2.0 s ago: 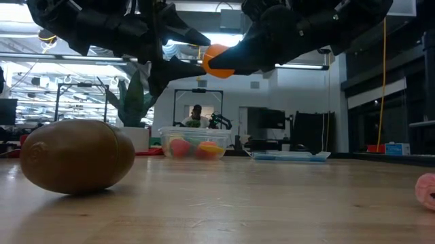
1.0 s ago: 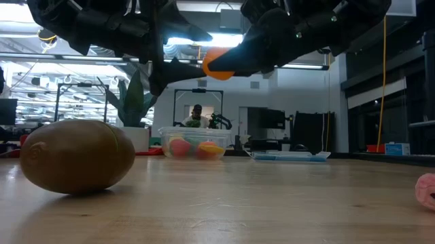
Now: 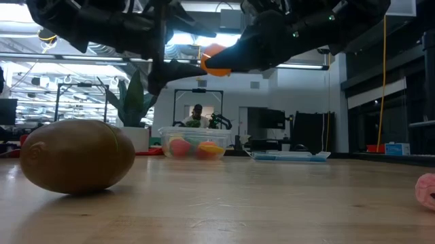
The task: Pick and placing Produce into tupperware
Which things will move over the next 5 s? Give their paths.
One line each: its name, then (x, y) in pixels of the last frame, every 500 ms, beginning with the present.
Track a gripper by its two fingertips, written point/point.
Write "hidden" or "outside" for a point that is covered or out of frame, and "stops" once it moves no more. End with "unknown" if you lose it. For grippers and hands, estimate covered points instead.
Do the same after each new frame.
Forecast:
orange toy fruit: (217, 60) (216, 60) (216, 60) (217, 60) (217, 60) (218, 62) (218, 63) (219, 64) (217, 55) (187, 45) (164, 52)
robot's left gripper: (208, 71)/(215, 37) (212, 79)/(220, 43) (216, 73)/(222, 37) (215, 75)/(222, 39) (221, 78)/(228, 46) (237, 77)/(242, 44) (236, 80)/(240, 53) (236, 81)/(239, 57) (235, 74)/(238, 51) (204, 59)/(205, 41) (177, 59)/(181, 48)
robot's right gripper: (207, 65)/(207, 68) (207, 65)/(207, 67) (207, 65)/(207, 67) (207, 65)/(207, 67) (208, 66)/(208, 69) (209, 67)/(208, 70) (209, 70)/(209, 72) (209, 70)/(209, 73) (218, 67)/(220, 71) (230, 61)/(232, 67) (237, 51)/(241, 62)

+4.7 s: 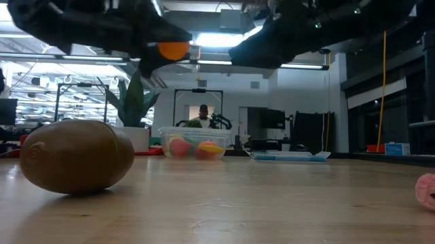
orange toy fruit: (173, 45) (159, 55) (157, 57) (166, 70) (177, 85) (191, 98) (195, 105) (196, 114) (198, 121) (201, 124) (209, 134)
robot's left gripper: (192, 55)/(193, 39) (173, 64)/(179, 55) (169, 66)/(177, 59) (169, 80)/(177, 73) (184, 95)/(193, 92) (201, 109)/(210, 105) (199, 114)/(207, 111) (201, 123)/(210, 118) (200, 133)/(209, 128) (202, 132)/(212, 126) (203, 124)/(214, 117)
robot's right gripper: (230, 54)/(232, 62) (244, 51)/(250, 62) (247, 55)/(253, 65) (247, 56)/(253, 66) (246, 61)/(254, 71) (248, 79)/(257, 85) stops

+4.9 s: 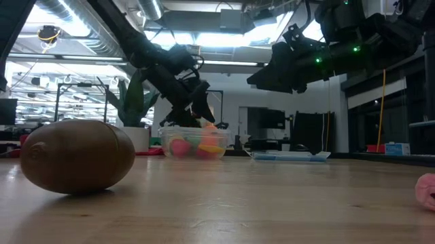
robot's left gripper: (202, 129)/(213, 122) (201, 101)/(210, 94) (180, 58)/(176, 44) (167, 53)/(152, 35) (164, 38)/(146, 15) (135, 33)/(108, 1) outside outside (55, 54)/(87, 11) (84, 73)/(119, 40) (81, 77)/(131, 48)
robot's right gripper: (248, 82)/(256, 87) (248, 82)/(256, 87) (246, 69)/(245, 76) (251, 61)/(245, 73) (251, 62)/(245, 74) (252, 63)/(245, 74) (252, 61)/(245, 73) (258, 49)/(248, 64) (265, 43)/(252, 59) stops

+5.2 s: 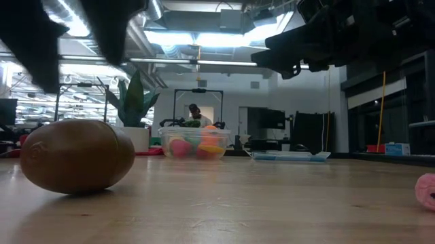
brown toy kiwi: (77, 157) (77, 157) (77, 157) (77, 157) (77, 157) (73, 157) (66, 156) (65, 156) (65, 156) (65, 156) (75, 150)
robot's left gripper: (59, 93)/(114, 67) (47, 131)/(104, 117) (58, 131)/(112, 116) (69, 132)/(124, 117) (67, 140)/(123, 128) (67, 146)/(124, 132) (61, 183)/(115, 180) (54, 184)/(104, 182) (46, 185)/(69, 187) (49, 185)/(73, 187) (51, 189)/(71, 192)

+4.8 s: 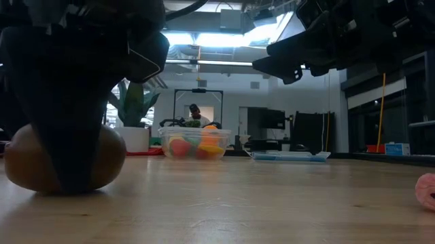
brown toy kiwi: (65, 156) (89, 141) (104, 114) (107, 70) (111, 26) (130, 43) (148, 61) (164, 78) (174, 93) (186, 98) (195, 98)
robot's left gripper: (48, 187)/(71, 191) (61, 187)/(75, 192) (100, 122)/(110, 119) (126, 37)/(137, 18) (130, 53)/(138, 35) (139, 60)/(154, 47) (159, 77)/(178, 71) (164, 88)/(183, 85) (170, 108)/(187, 109) (187, 105)/(202, 106) (191, 104)/(205, 106)
robot's right gripper: (267, 52)/(253, 66) (267, 53)/(253, 66) (267, 53)/(253, 67) (267, 50)/(253, 65) (267, 48)/(253, 63) (252, 33)/(248, 48) (248, 46)/(251, 58) (248, 51)/(252, 62) (246, 63)/(253, 71) (246, 73)/(254, 79) (247, 79)/(256, 85)

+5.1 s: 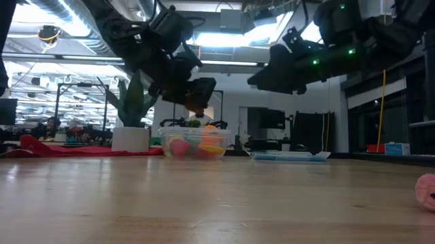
brown toy kiwi: (196, 99) (197, 95) (188, 83) (184, 86) (181, 89) (184, 115) (188, 120) (191, 127) (192, 138) stops
robot's left gripper: (192, 105)/(205, 106) (197, 102)/(209, 103) (189, 93)/(199, 92) (179, 95)/(187, 93) (179, 99)/(187, 99) (181, 121)/(188, 122) (186, 127)/(193, 127) (189, 128)/(196, 128) (188, 129)/(197, 129) (207, 104)/(213, 103) (207, 63)/(201, 49)
robot's right gripper: (248, 82)/(257, 87) (247, 84)/(255, 90) (246, 83)/(253, 89) (246, 83)/(252, 89) (246, 83)/(252, 89) (246, 85)/(252, 90) (247, 86)/(253, 91) (247, 88)/(253, 93) (247, 88)/(253, 93) (254, 83)/(258, 88) (308, 52)/(295, 65)

